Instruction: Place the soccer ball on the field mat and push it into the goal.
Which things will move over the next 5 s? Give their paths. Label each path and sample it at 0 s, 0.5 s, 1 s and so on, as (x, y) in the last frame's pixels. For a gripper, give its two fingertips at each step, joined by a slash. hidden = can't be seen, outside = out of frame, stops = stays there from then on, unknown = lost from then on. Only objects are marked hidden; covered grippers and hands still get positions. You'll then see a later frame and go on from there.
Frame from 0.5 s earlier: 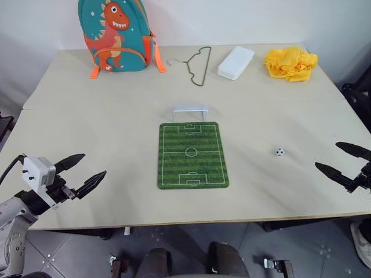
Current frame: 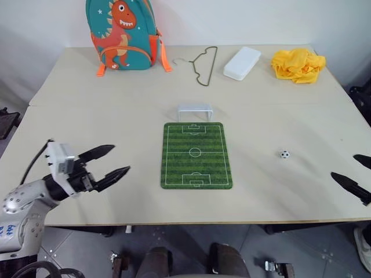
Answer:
small black-and-white soccer ball: (285, 155) (283, 153) (281, 152) (279, 151) (264, 152) (199, 173) (189, 178) stops
left gripper: (115, 145)/(130, 167) (125, 150)/(139, 174) (135, 154)/(147, 180) (144, 156)/(154, 185) (141, 162)/(149, 192) (126, 181)/(134, 210) (128, 178)/(137, 208) (129, 176)/(139, 206) stops
right gripper: (353, 156)/(330, 173) (326, 151)/(307, 167) (299, 146)/(284, 161) (278, 144)/(267, 158) (260, 149)/(258, 156) (194, 168)/(195, 178) (185, 173)/(186, 183) (184, 171)/(185, 186) (195, 151)/(196, 169) (202, 189)/(203, 195) (182, 192)/(182, 195)

